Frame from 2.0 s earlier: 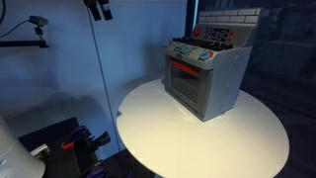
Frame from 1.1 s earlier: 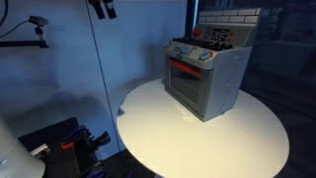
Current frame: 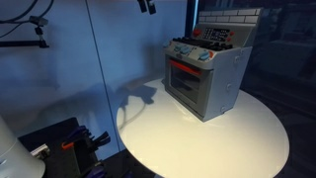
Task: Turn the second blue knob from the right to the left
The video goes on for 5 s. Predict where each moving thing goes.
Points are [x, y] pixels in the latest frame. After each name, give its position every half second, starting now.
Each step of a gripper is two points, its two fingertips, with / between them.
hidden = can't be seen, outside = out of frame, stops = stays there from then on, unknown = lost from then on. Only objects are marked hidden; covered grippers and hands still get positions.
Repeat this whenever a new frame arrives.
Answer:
gripper: [153, 14]/[145, 13] [168, 25]/[164, 20] [177, 34]/[174, 27] [177, 35]/[174, 28] [181, 37]/[178, 29] [183, 43]/[181, 32] [185, 46]/[183, 33] [187, 48]/[186, 34] stops

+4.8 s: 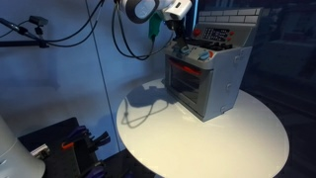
gripper: [186, 49]/[185, 36] [186, 49]/[185, 37] [187, 50]/[185, 38] [188, 51]/[188, 46] [189, 51]/[188, 47] [189, 50]/[188, 47] [189, 50]/[187, 47] [189, 50]/[187, 47] [189, 49]/[186, 47] [189, 49]/[186, 47] [183, 43]/[178, 40]

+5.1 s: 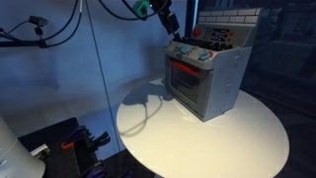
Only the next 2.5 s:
gripper: [178, 39]/[172, 35] [160, 27]/[154, 23] [142, 26]/[138, 23] [122, 20]/[121, 20] [120, 19]/[118, 20] [120, 19]/[118, 20]

